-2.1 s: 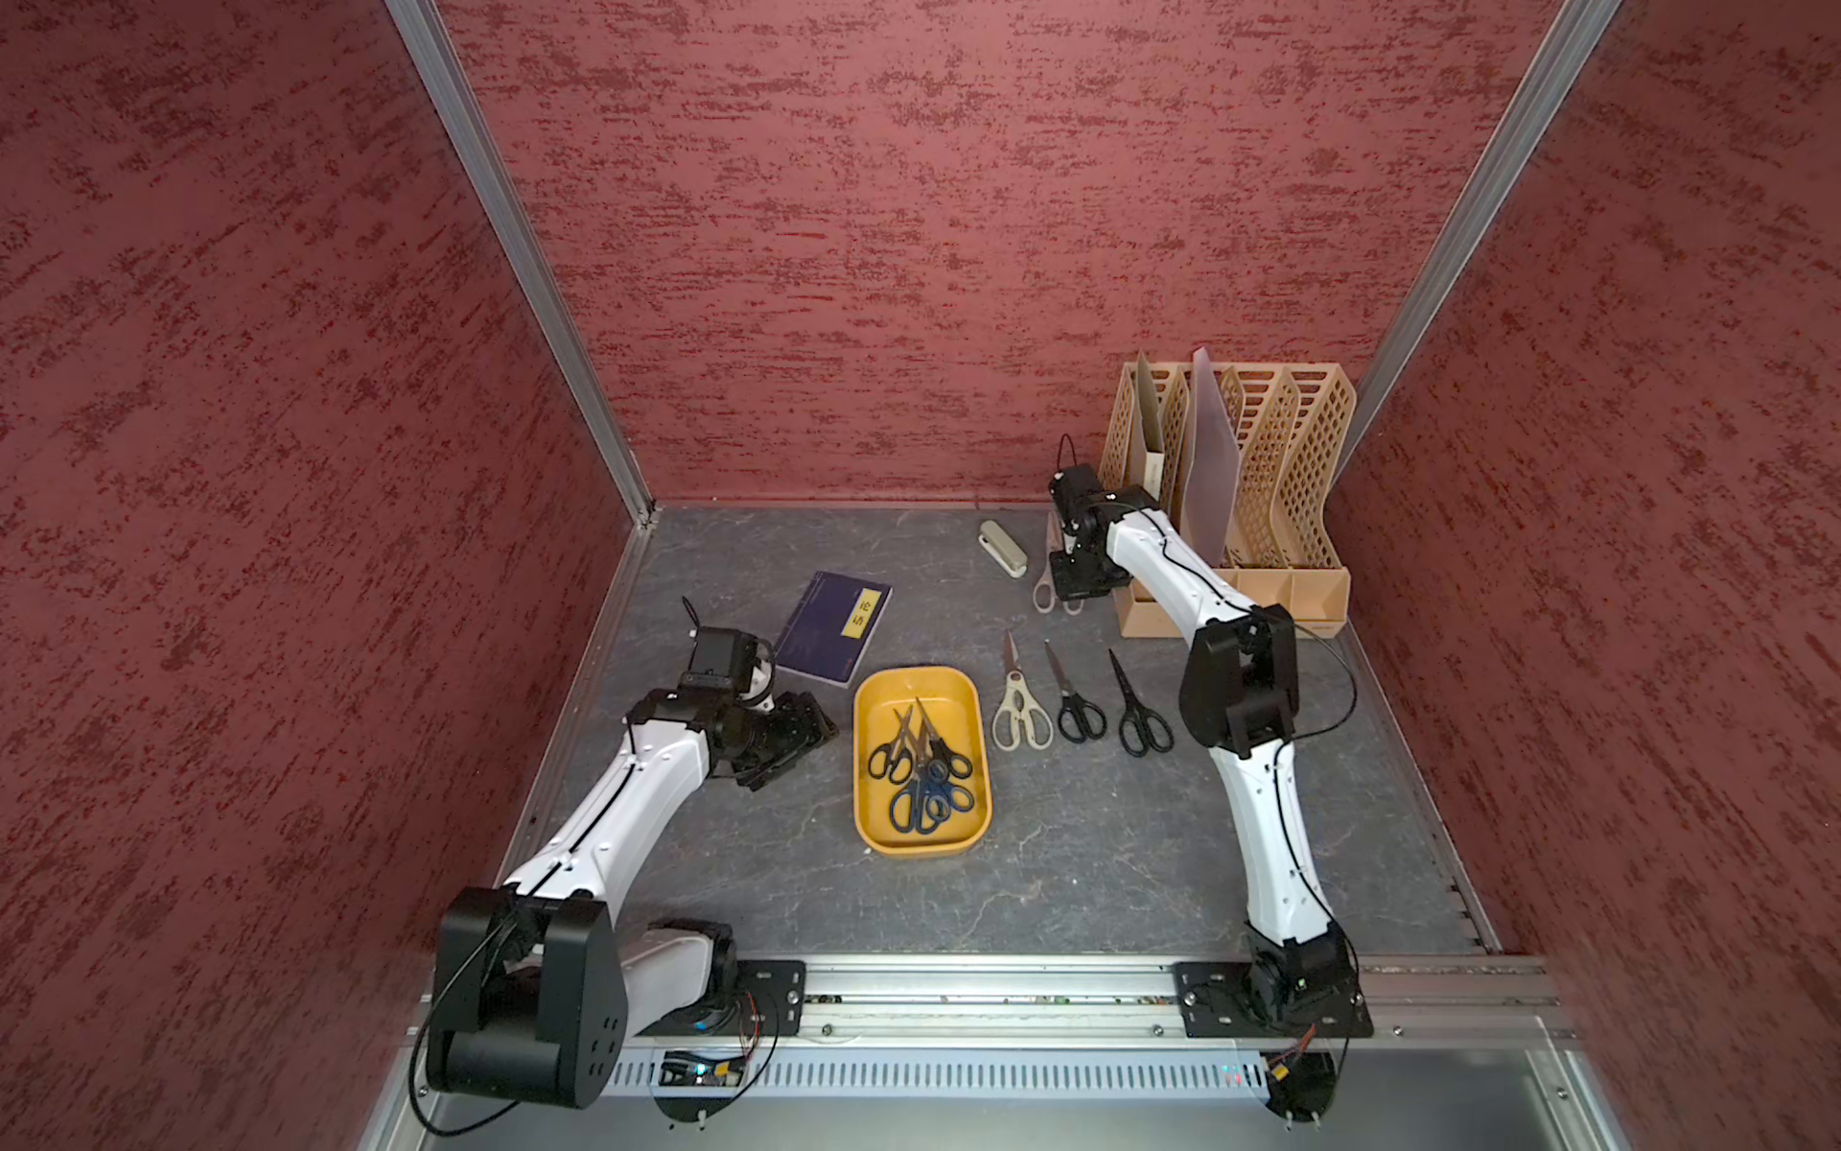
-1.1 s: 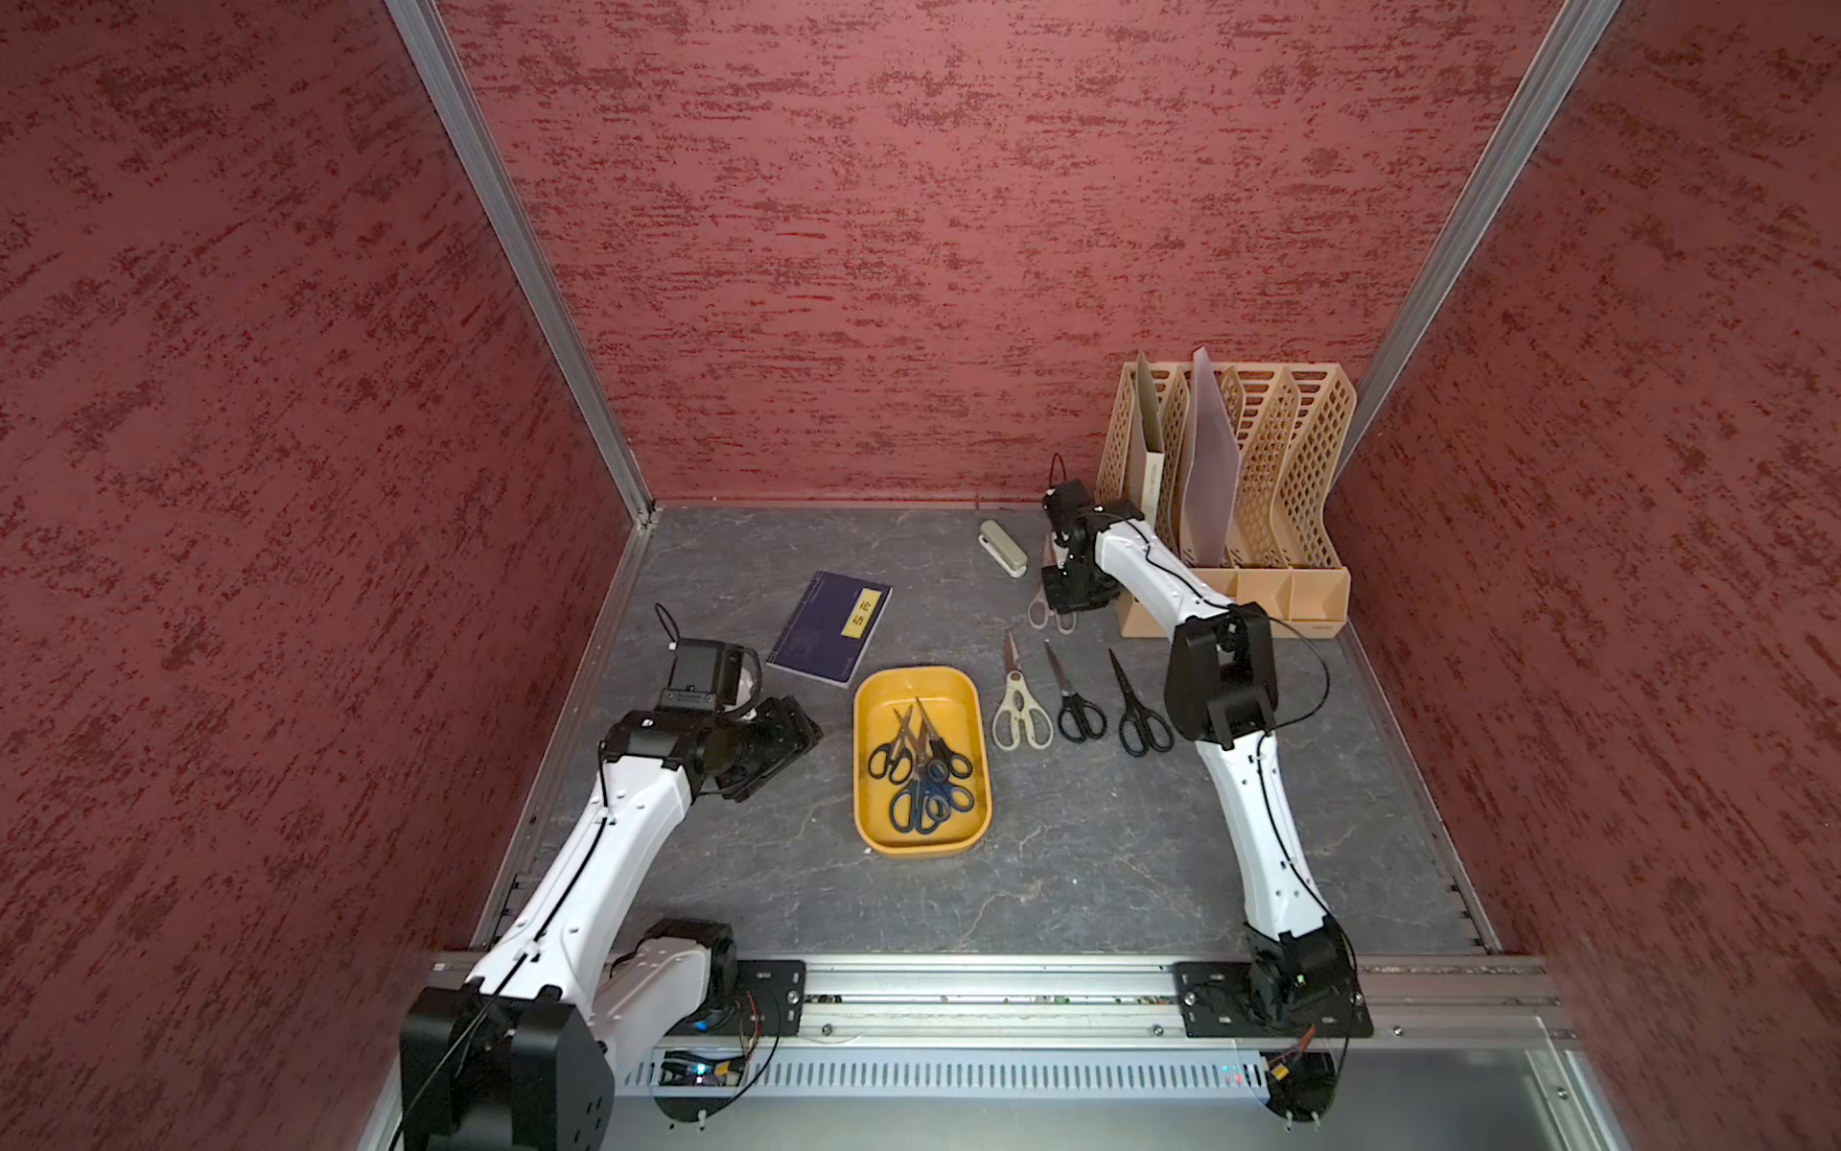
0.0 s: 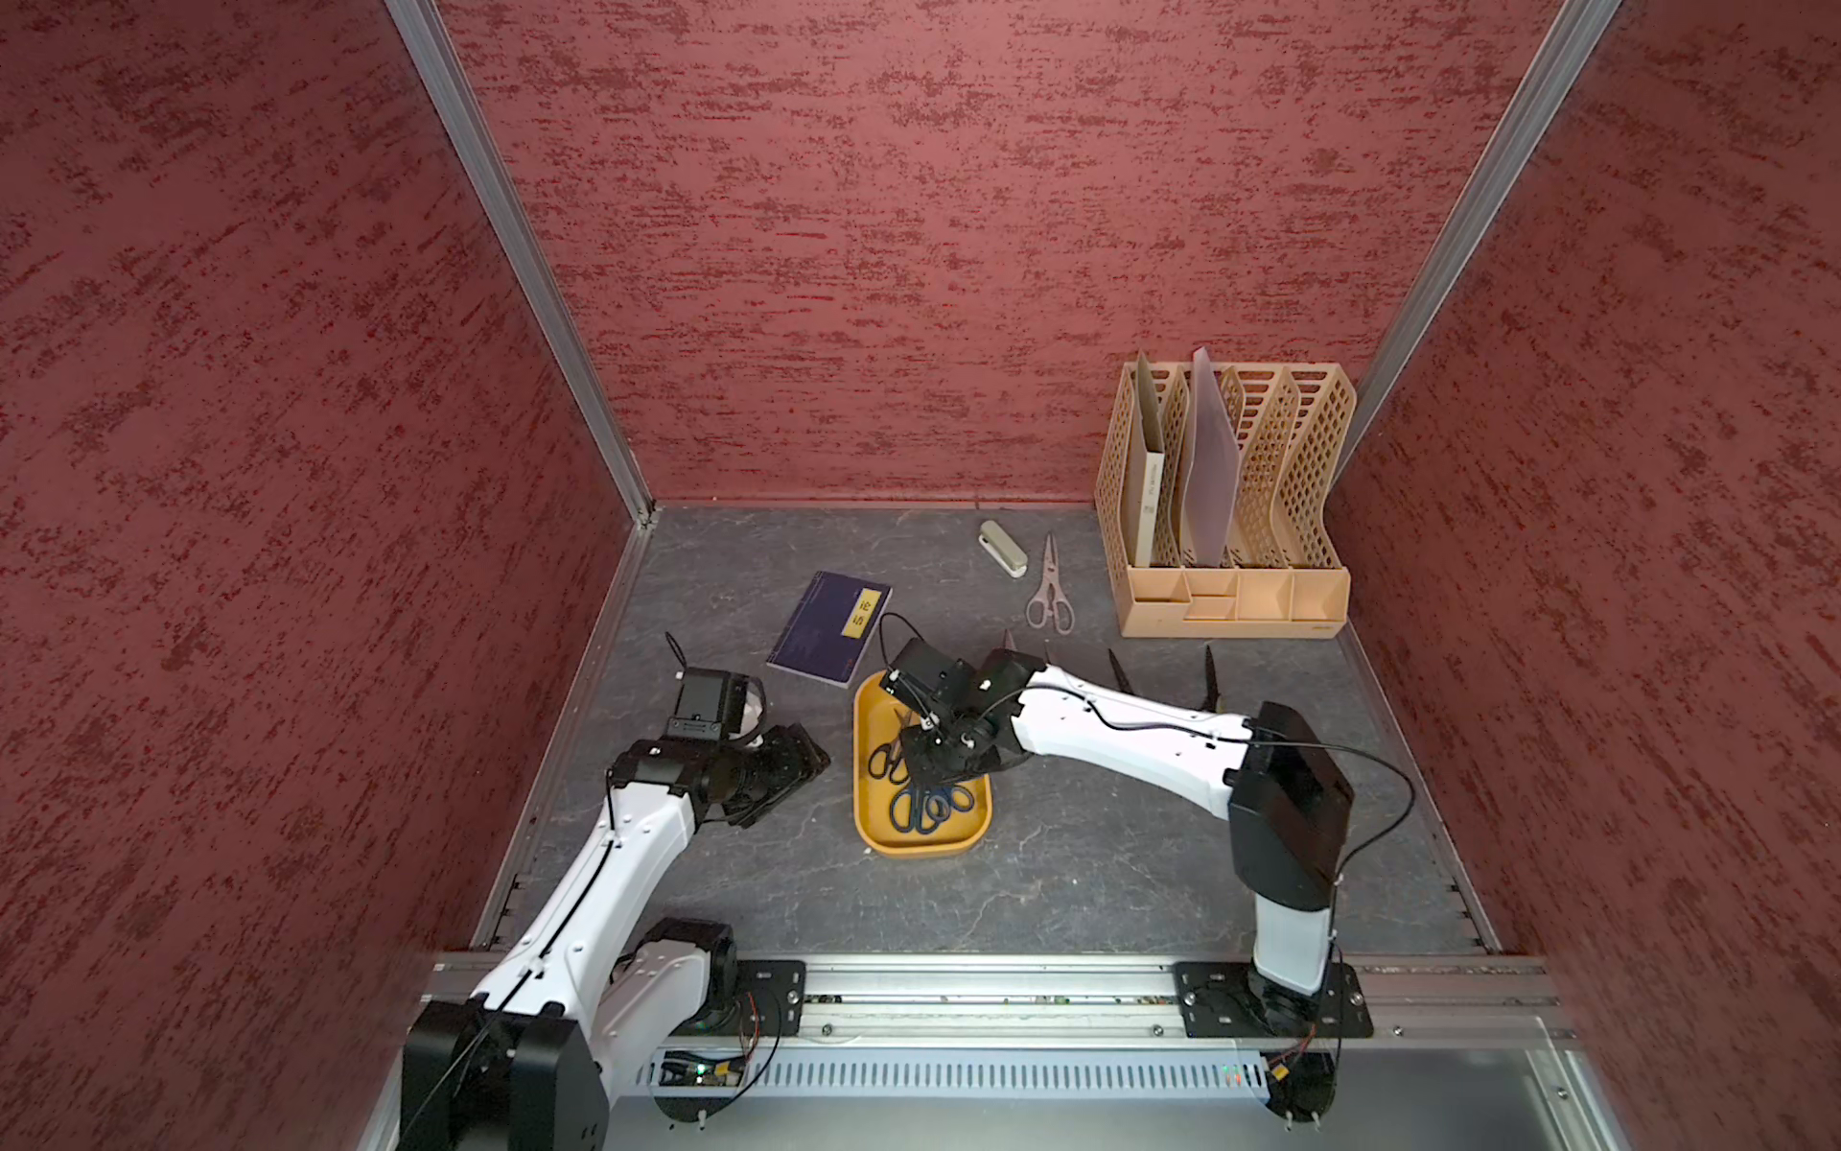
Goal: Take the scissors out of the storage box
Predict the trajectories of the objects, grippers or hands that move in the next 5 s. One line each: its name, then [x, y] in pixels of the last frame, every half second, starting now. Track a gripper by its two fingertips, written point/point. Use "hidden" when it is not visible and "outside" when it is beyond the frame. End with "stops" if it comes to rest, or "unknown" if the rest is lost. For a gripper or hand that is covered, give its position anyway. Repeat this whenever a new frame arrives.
robot's right gripper: [918, 773]/[940, 767] [920, 773]/[940, 769] [919, 778]/[937, 774] [920, 777]/[939, 773] [926, 767]/[931, 766] [943, 753]/[948, 753] [1052, 833]/[1057, 832] [1023, 862]/[1028, 862] [1010, 863]/[1032, 864] [950, 806]/[973, 802] [934, 815]/[955, 808]

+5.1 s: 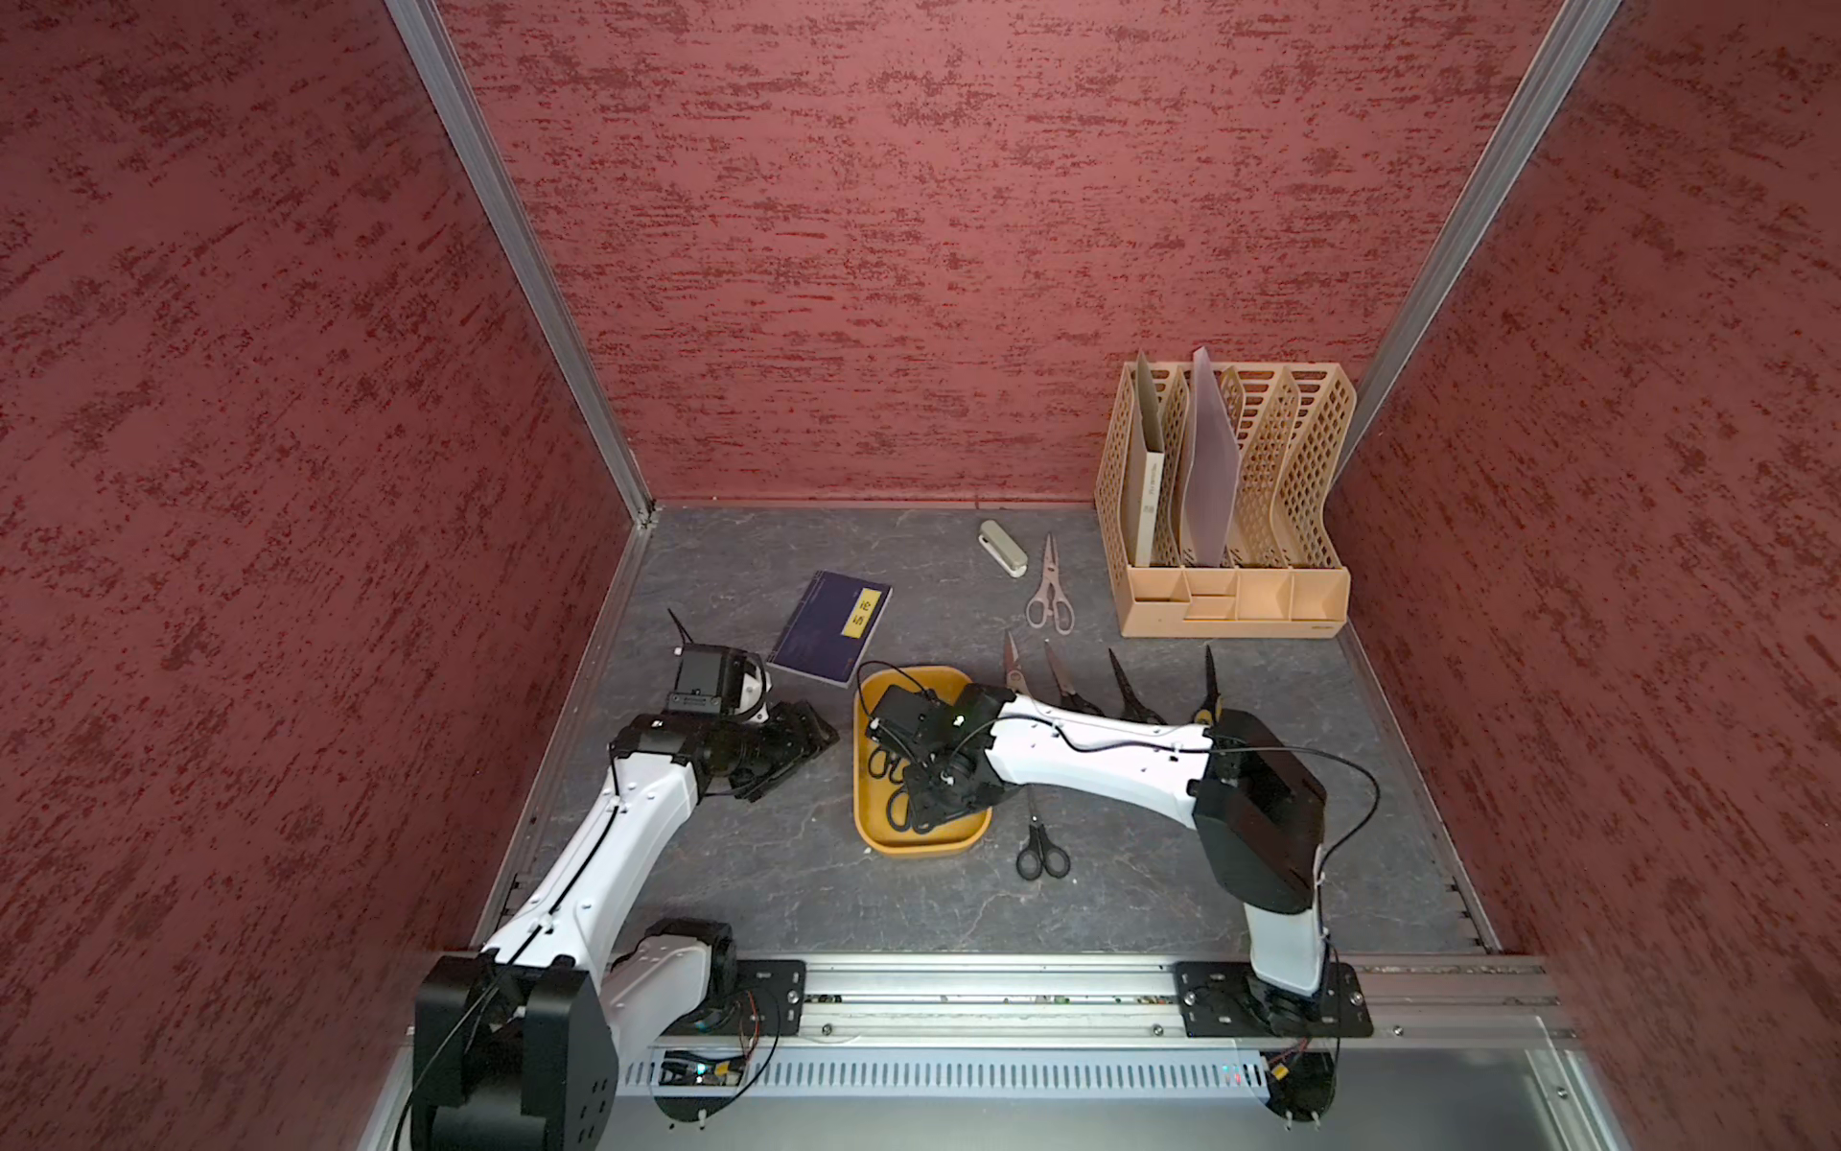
blue scissors: [935, 771] [935, 771] [935, 771] [935, 771] hidden hidden hidden [1087, 809] stops
robot's right gripper: [935, 807]/[955, 800] [935, 806]/[955, 800] [933, 807]/[947, 803] [936, 801]/[949, 797] [942, 769]/[956, 766] [1076, 809]/[1090, 804] [1104, 852]/[1118, 849] [1088, 851]/[1105, 848] [1071, 821]/[1096, 817] [949, 784]/[971, 777] [925, 803]/[945, 795]

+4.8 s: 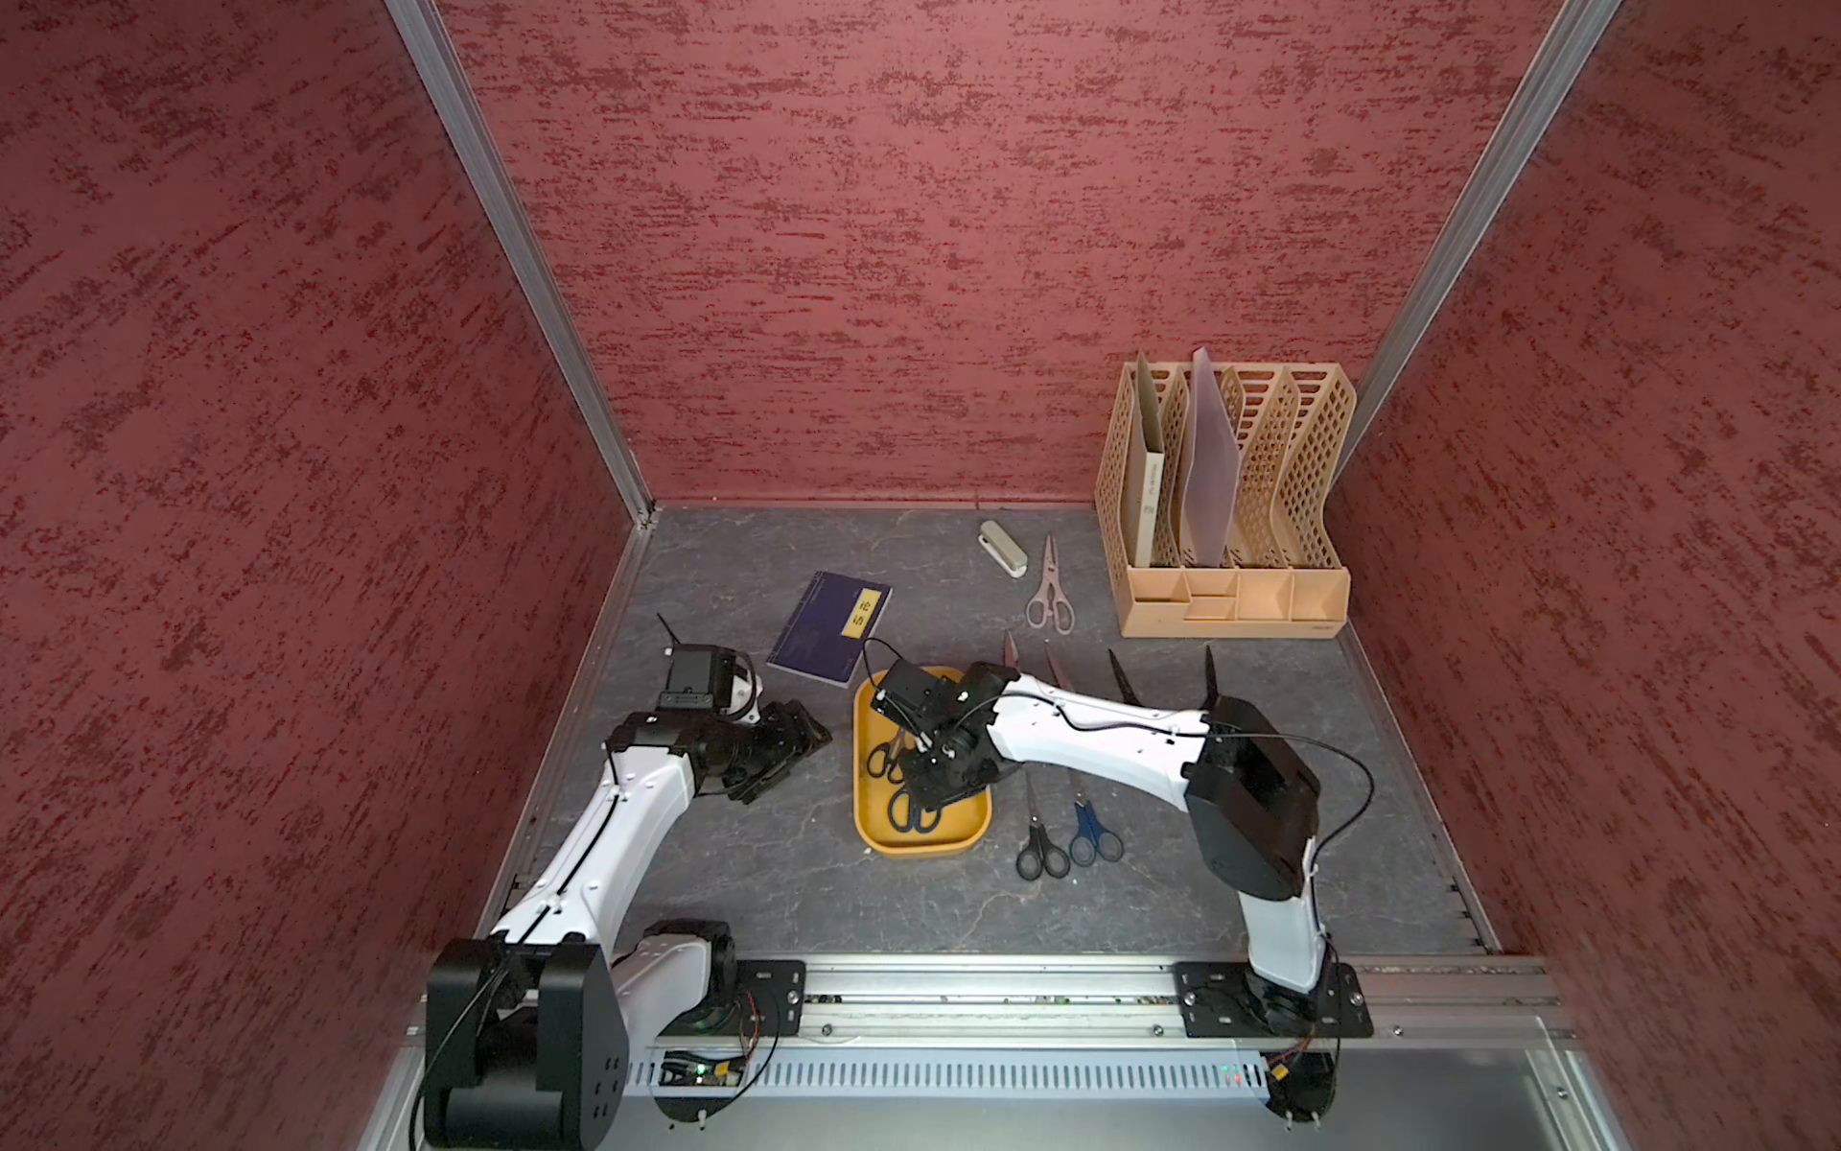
large dark teal scissors: [915, 780] [915, 780] [920, 782] [932, 774] [1007, 761] [1087, 763] [1139, 817] [1160, 838] stops
robot's right gripper: [925, 799]/[945, 791] [930, 811]/[950, 802] [940, 803]/[944, 801] [951, 792]/[955, 790] [968, 750]/[972, 748] [1112, 780]/[1116, 778] [1165, 840]/[1170, 838] [1188, 866]/[1192, 864] [1191, 867]/[1195, 865] [1180, 859]/[1188, 854] [1167, 840]/[1178, 834]

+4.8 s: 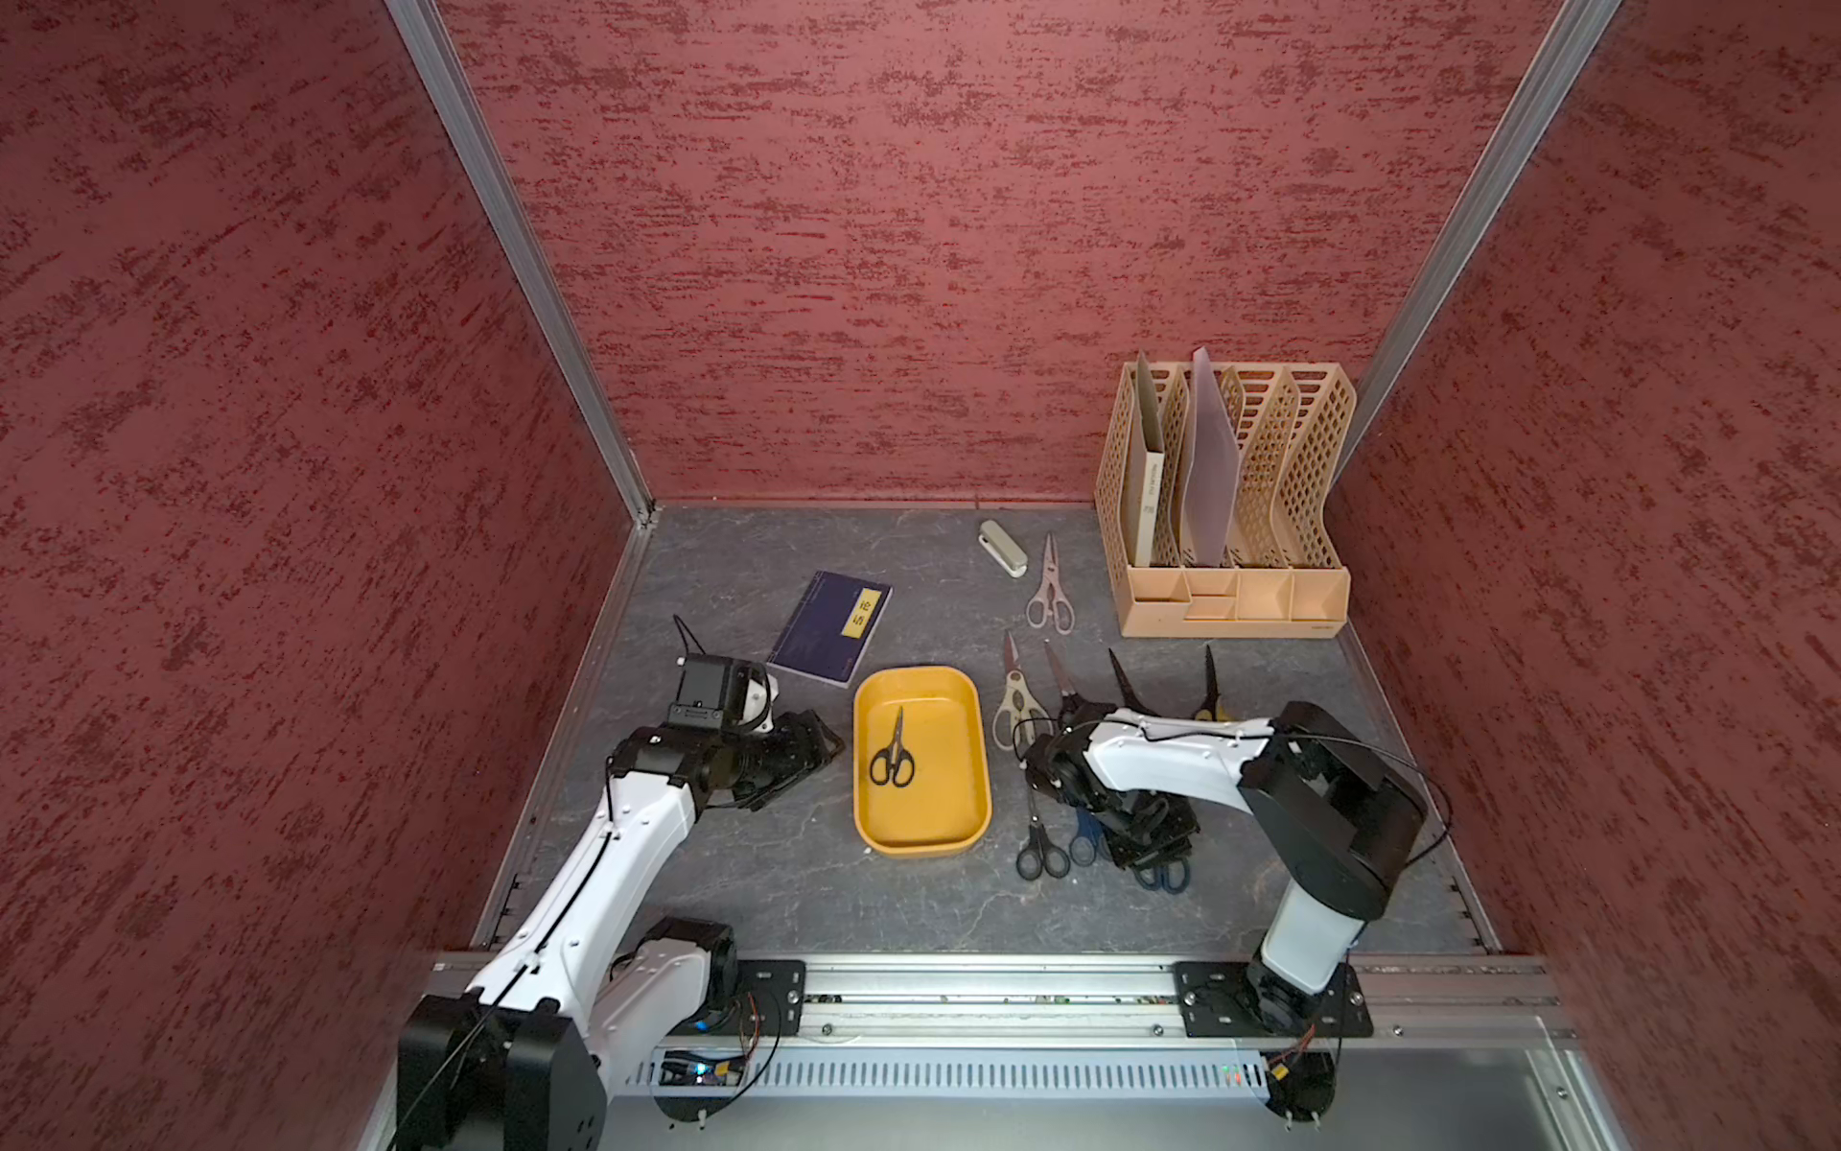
small black scissors: [892, 754] [892, 754] [892, 754] [892, 754] [892, 754] [892, 753] [893, 752] [894, 751] [898, 728] [925, 702] [1021, 727]
robot's left gripper: [800, 775]/[843, 747] [801, 775]/[844, 748] [800, 778]/[843, 749] [796, 781]/[839, 751] [793, 783]/[836, 753] [791, 782]/[835, 752] [793, 783]/[837, 754] [792, 786]/[837, 758] [792, 787]/[838, 759] [823, 768]/[868, 749] [855, 751]/[875, 749]
robot's right gripper: [1181, 856]/[1190, 851] [1068, 774]/[1091, 772] [923, 769]/[944, 767] [898, 778]/[919, 774] [906, 778]/[927, 773] [909, 774]/[927, 770] [905, 764]/[922, 761] [911, 763]/[921, 761] [914, 759]/[915, 758] [947, 704]/[949, 704] [1044, 736]/[1047, 735]

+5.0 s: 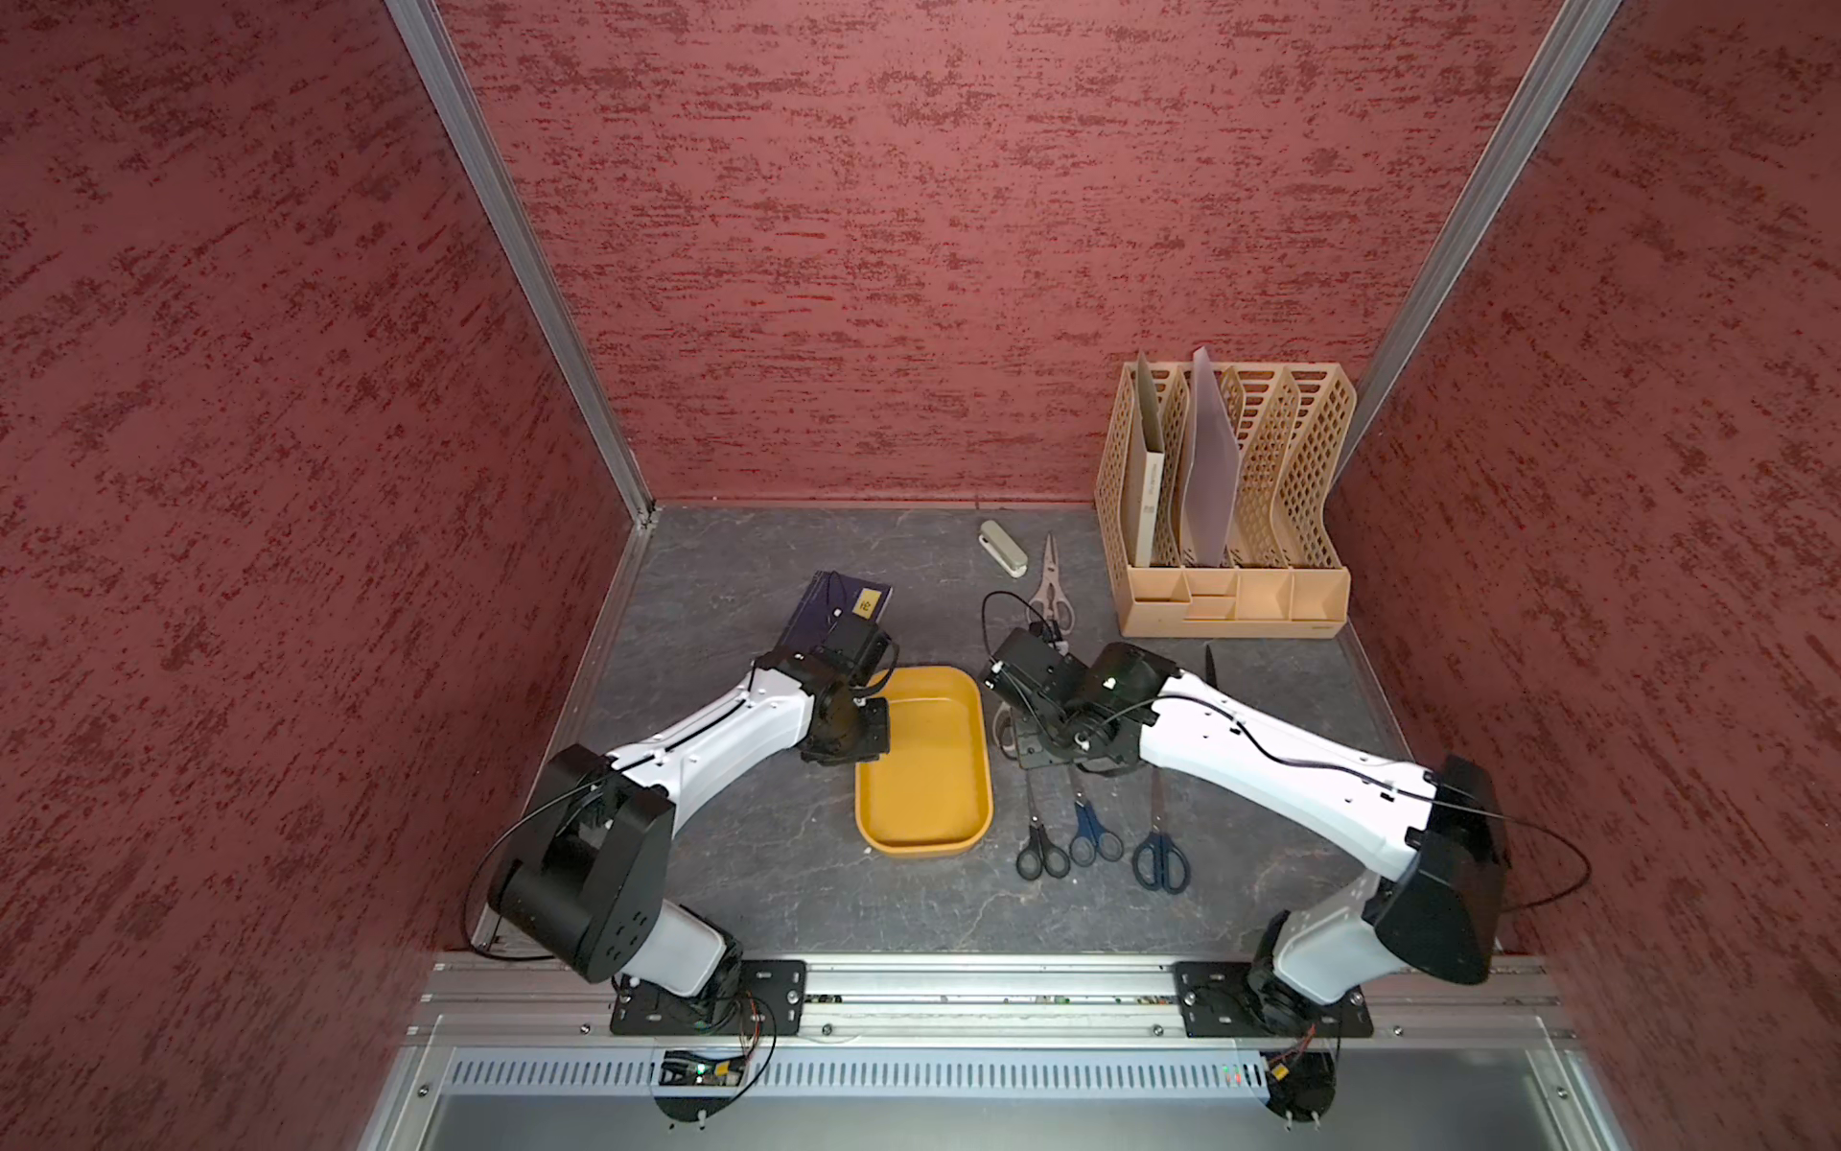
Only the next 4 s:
small black scissors: [1024, 728] [1039, 768] [998, 807] [976, 828] stops
yellow storage box: [920, 760] [909, 748] [851, 755] [829, 759] stops
robot's left gripper: [858, 751]/[875, 749] [846, 737]/[851, 736] [772, 755]/[777, 753] [742, 763]/[786, 744] [736, 751]/[782, 728] [733, 725]/[781, 701] [705, 655]/[773, 636] [720, 648]/[786, 641] [726, 643]/[792, 642]
robot's right gripper: [1047, 736]/[1049, 735] [1059, 780]/[1061, 780] [1014, 822]/[1016, 822] [992, 839]/[994, 839] [993, 850]/[995, 850] [978, 803]/[1024, 795] [1136, 673]/[1213, 668] [1169, 649]/[1239, 653] [1168, 646]/[1234, 648]

